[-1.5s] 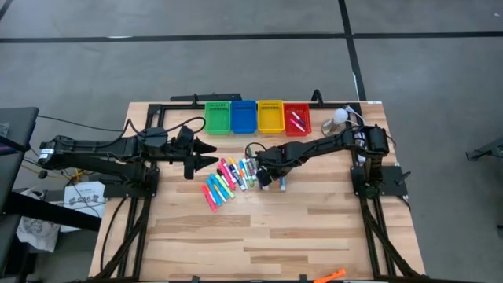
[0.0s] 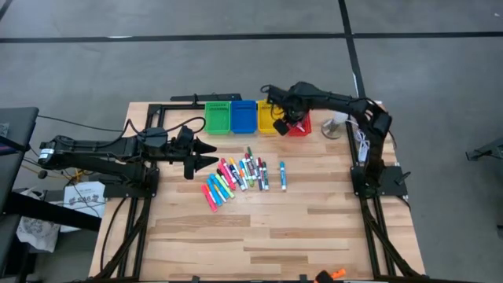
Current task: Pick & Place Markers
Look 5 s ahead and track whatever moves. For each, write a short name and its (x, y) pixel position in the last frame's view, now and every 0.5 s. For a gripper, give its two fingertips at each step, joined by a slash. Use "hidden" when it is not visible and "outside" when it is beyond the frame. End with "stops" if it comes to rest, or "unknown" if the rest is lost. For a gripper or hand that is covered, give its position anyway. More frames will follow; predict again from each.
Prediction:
robot's left gripper: (218, 149)/(219, 159) (218, 149)/(219, 159) (218, 148)/(219, 157) (220, 146)/(218, 155) (235, 163)/(234, 174) (221, 147)/(224, 158) (210, 153)/(212, 165) (209, 160)/(210, 172) (210, 165)/(210, 177) stops
robot's right gripper: (295, 122)/(296, 121) (299, 117)/(301, 115) (298, 119)/(302, 115) (294, 124)/(299, 119) (283, 162)/(286, 157) (257, 172)/(260, 168) (228, 170)/(232, 166) (232, 167)/(236, 165) (237, 166)/(240, 164) (239, 168)/(243, 165) (240, 166)/(245, 163)

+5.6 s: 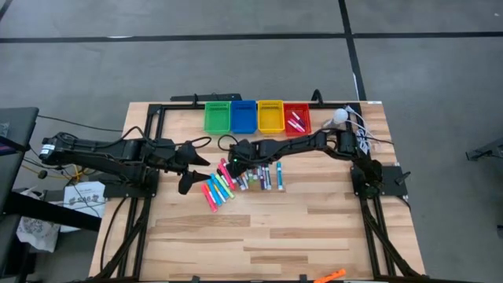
small light-blue-capped marker: (244, 169) hidden hidden (246, 168) (246, 168) (247, 168) (247, 167) (248, 167) (248, 154) (248, 138) (276, 120)
maroon-capped marker: (254, 166) (257, 166) (259, 166) (264, 166) stops
red-capped marker: (265, 171) (266, 171) (268, 171) (273, 172) stops
robot's right gripper: (240, 165)/(245, 162) (239, 163)/(244, 160) (240, 165)/(246, 162) (242, 162)/(243, 162) (242, 156)/(242, 156) (240, 165)/(243, 162) (242, 166)/(247, 161) (245, 164)/(245, 163) (246, 155)/(247, 154) (257, 133)/(258, 133) (281, 107)/(282, 106)

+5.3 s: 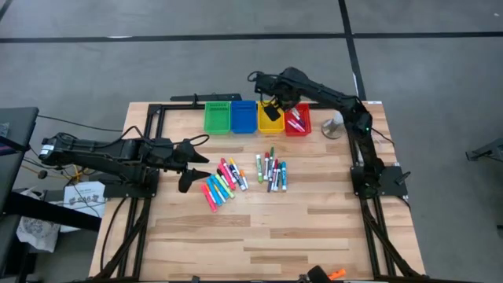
small light-blue-capped marker: (293, 109) (296, 116) (298, 122) stops
small yellow-capped marker: (235, 167) (235, 167) (235, 167) (235, 167) (235, 167) (235, 167) hidden hidden (244, 156) stops
robot's right gripper: (291, 106)/(292, 105) (298, 120)/(300, 119) (295, 120)/(300, 117) (276, 130)/(283, 127) (246, 151)/(250, 148) (240, 161)/(244, 158) (239, 172)/(242, 170) (237, 179)/(242, 174) (238, 179)/(243, 174) (240, 178)/(245, 174) (244, 173)/(248, 169)

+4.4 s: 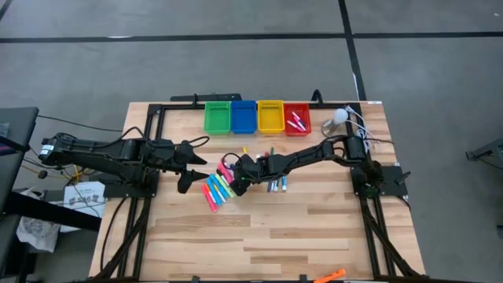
robot's right gripper: (240, 178)/(245, 174) (244, 173)/(249, 169) (245, 177)/(249, 173) (246, 177)/(249, 174) (245, 176)/(246, 175) (246, 180)/(247, 179) (249, 182)/(251, 180) (251, 180)/(252, 179) (243, 173)/(244, 172) (259, 141)/(260, 140) (287, 118)/(288, 117)

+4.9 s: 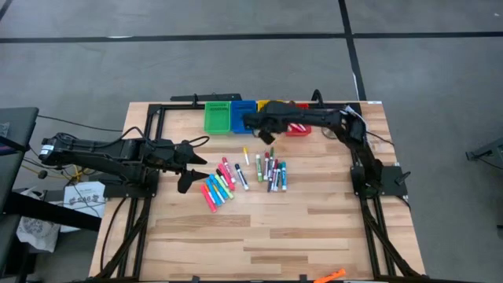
robot's right gripper: (285, 122)/(286, 121) (297, 117)/(299, 115) (297, 120)/(300, 118) (284, 118)/(287, 116) (242, 139)/(245, 137) (244, 151)/(246, 150) (240, 153)/(248, 149) (243, 159)/(250, 155) (251, 156)/(252, 155) (278, 126)/(280, 125) (298, 109)/(299, 109)

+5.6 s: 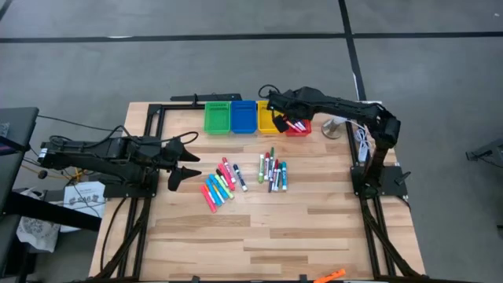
robot's left gripper: (201, 161)/(201, 172) (201, 160)/(201, 172) (201, 160)/(201, 172) (201, 160)/(201, 172) (204, 167)/(203, 180) (208, 171)/(206, 183) (211, 178)/(206, 191) (220, 184)/(215, 193) (219, 191)/(217, 195) (219, 195)/(217, 198) (221, 196)/(218, 199)
robot's right gripper: (295, 116)/(297, 115) (300, 126)/(302, 125) (298, 127)/(302, 124) (297, 129)/(304, 125) (290, 126)/(296, 122) (282, 161)/(286, 155) (278, 177)/(282, 171) (274, 184)/(278, 178) stops

